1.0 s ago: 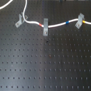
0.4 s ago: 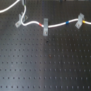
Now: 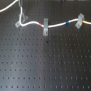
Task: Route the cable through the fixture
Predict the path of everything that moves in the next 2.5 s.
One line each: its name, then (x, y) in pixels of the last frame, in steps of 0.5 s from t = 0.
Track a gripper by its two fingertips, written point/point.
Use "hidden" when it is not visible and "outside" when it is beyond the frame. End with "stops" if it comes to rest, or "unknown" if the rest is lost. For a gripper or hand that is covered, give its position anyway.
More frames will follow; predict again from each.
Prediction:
white cable with colored tape: (33, 22) (34, 22) (35, 22) (36, 22) stops
robot gripper: (20, 6)/(22, 6) (21, 6)/(23, 6) (22, 5)/(25, 5) (23, 5)/(26, 5) (23, 4)/(25, 4) (22, 4)/(25, 3)

